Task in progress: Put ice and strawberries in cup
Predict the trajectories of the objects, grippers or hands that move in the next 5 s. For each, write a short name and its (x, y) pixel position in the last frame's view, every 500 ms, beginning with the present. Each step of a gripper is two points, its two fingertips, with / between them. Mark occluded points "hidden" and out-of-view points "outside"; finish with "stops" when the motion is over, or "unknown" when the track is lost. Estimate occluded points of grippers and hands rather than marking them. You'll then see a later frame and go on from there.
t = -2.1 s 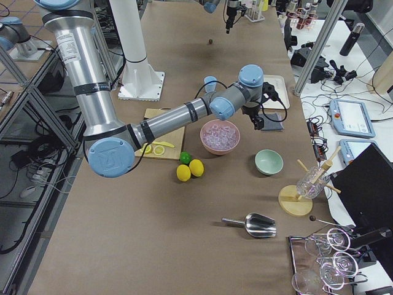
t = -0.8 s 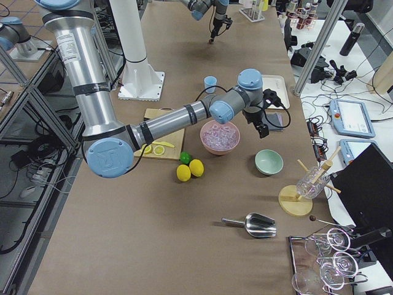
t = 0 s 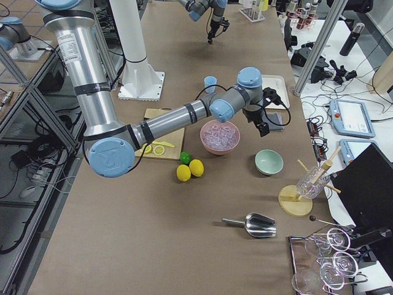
small red strawberry: (211, 41) (211, 41) (211, 41) (211, 41) (217, 40) (225, 39) (229, 41) (230, 46) (224, 56) (219, 64) (216, 69)
robot's left gripper: (210, 38)/(206, 44) (209, 40)/(206, 44) (210, 42)/(207, 45) (209, 42)/(207, 44) (213, 39)/(212, 41) (223, 38)/(221, 40) (230, 42)/(228, 43) (229, 50)/(227, 52) (223, 60)/(221, 61) (217, 70)/(214, 71) (212, 76)/(209, 76)

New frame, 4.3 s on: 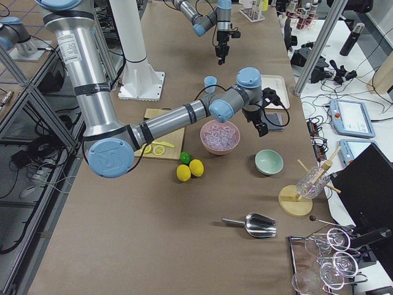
small red strawberry: (220, 63) (217, 67) (213, 72) (211, 76) (211, 80) stops
robot's left gripper: (220, 67)/(217, 67) (213, 74)/(210, 75) (211, 77)/(209, 78) (212, 78)/(208, 79) (215, 75)/(207, 76) (228, 62)/(221, 63) (241, 39)/(235, 40) (247, 21)/(243, 22) (250, 8)/(247, 10) (248, 2)/(246, 6) outside/(241, 3)
robot's right gripper: (250, 122)/(261, 135) (250, 124)/(261, 137) (250, 126)/(261, 139) (249, 127)/(260, 140) (249, 127)/(260, 141) (248, 131)/(258, 146) (246, 136)/(255, 152) (242, 144)/(249, 162) (237, 157)/(243, 175) (236, 159)/(242, 176) (237, 150)/(244, 167)

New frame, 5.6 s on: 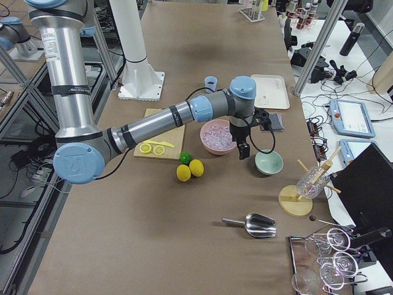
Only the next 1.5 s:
robot's right gripper: (235, 142)/(242, 158) (233, 142)/(241, 158) (232, 146)/(240, 163) (233, 151)/(240, 167)

